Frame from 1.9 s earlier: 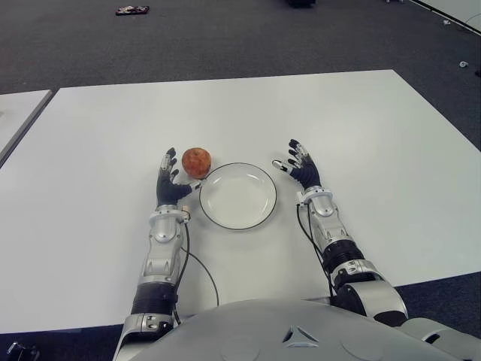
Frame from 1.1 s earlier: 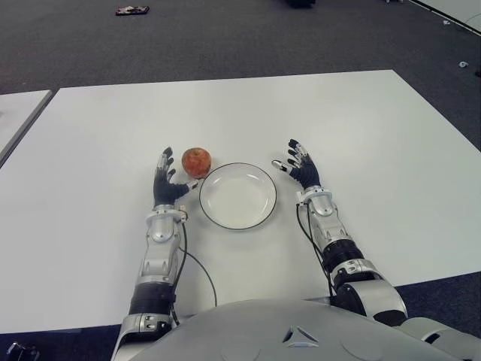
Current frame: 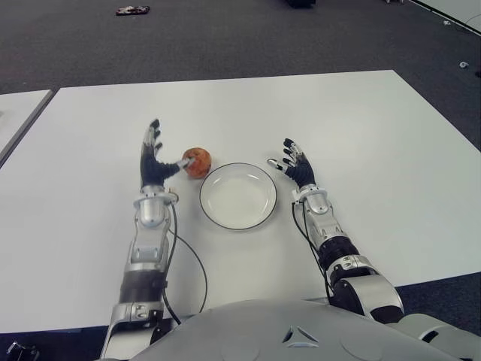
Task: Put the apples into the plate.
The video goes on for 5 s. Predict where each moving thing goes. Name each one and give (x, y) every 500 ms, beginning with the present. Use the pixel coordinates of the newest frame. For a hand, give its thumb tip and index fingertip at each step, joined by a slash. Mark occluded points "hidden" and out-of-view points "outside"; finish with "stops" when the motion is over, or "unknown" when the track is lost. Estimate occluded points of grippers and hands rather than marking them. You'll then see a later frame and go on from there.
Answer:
left robot hand: (194, 159)/(157, 120) (198, 147)/(168, 103) (203, 135)/(180, 86) (202, 144)/(202, 97) (202, 157)/(215, 116) (199, 165)/(213, 125) (196, 170)/(212, 132) (193, 174)/(208, 137) (192, 177)/(206, 140) stops

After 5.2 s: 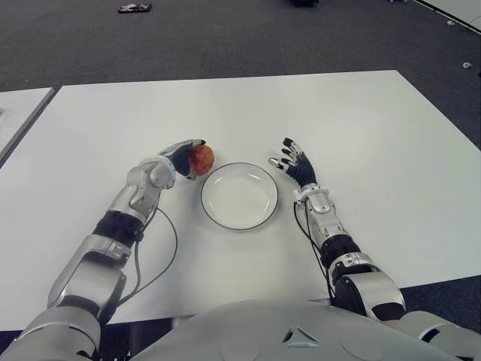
red apple: (200, 159) (202, 159) (204, 156) (206, 153) (207, 152) (206, 152) (206, 151) (207, 151) stops
left robot hand: (194, 179)/(205, 142) (197, 177)/(208, 140) (200, 173)/(212, 136) (203, 169)/(215, 133) (205, 168)/(216, 133) (206, 167)/(214, 134) (208, 167)/(212, 135) (209, 166)/(212, 135) (211, 166)/(214, 136) stops
right robot hand: (269, 160)/(285, 139) (270, 160)/(285, 139) (270, 161)/(286, 140) (270, 161)/(286, 140) (270, 160)/(286, 140) (271, 160)/(285, 141) (272, 159)/(284, 143) (278, 160)/(281, 151) stops

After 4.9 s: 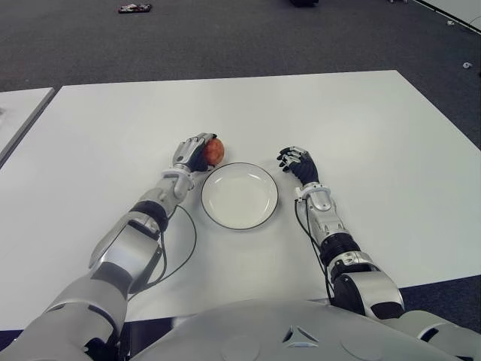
red apple: (210, 152) (211, 153) (215, 142) (220, 129) (224, 117) (224, 113) (239, 126) (241, 147) (243, 169) (245, 175) (247, 177)
left robot hand: (213, 167)/(216, 136) (214, 168)/(217, 137) (221, 158)/(219, 125) (231, 147)/(223, 110) (237, 136)/(227, 97) (237, 134)/(227, 91) (249, 149)/(245, 104) (247, 168)/(250, 127) (244, 187)/(255, 151) (244, 193)/(258, 158) (246, 196)/(260, 160)
right robot hand: (278, 158)/(280, 152) (276, 155)/(285, 144) (274, 158)/(289, 141) stops

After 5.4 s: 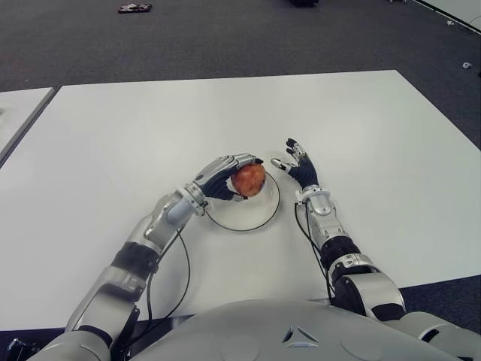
red apple: (248, 179) (249, 184) (245, 190) (244, 188) (237, 177) (231, 165) (224, 160) stops
left robot hand: (247, 198)/(262, 162) (245, 204)/(265, 167) (241, 211)/(263, 174) (240, 210)/(262, 172) (235, 198)/(253, 160) (230, 186)/(245, 148) (222, 179)/(237, 143) stops

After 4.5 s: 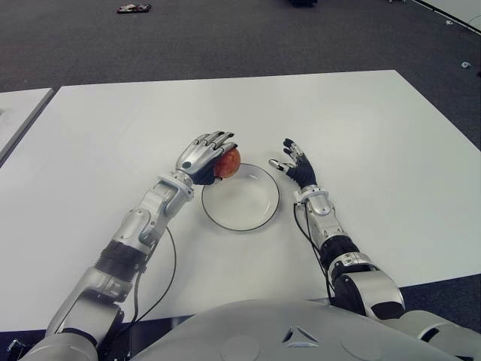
red apple: (223, 161) (225, 161) (236, 165) (246, 175) (251, 186) (243, 181) (231, 170) (219, 160) (224, 164) (223, 165) (232, 170)
left robot hand: (222, 180)/(237, 146) (224, 180)/(239, 145) (236, 186)/(251, 147) (245, 197)/(261, 155) (249, 209)/(268, 167) (240, 203)/(259, 162) (227, 191)/(247, 154) (214, 180)/(234, 145) (218, 183)/(239, 150) (216, 185)/(240, 153) (228, 190)/(247, 154)

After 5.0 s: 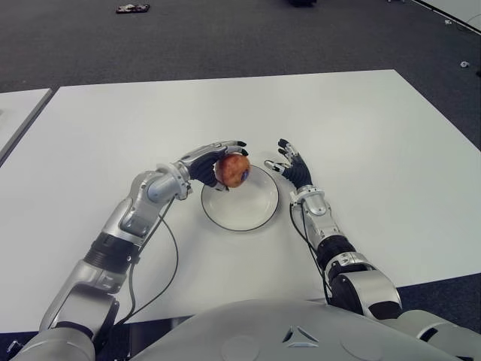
red apple: (232, 170) (230, 186) (227, 193) stops
left robot hand: (228, 190)/(247, 154) (222, 196)/(247, 153) (221, 196)/(247, 151) (219, 192)/(246, 148) (213, 175)/(234, 128) (211, 135)/(195, 81) (201, 121)/(169, 78) (198, 126)/(165, 93) (204, 138)/(171, 105) (218, 157)/(188, 114) (219, 163)/(189, 121)

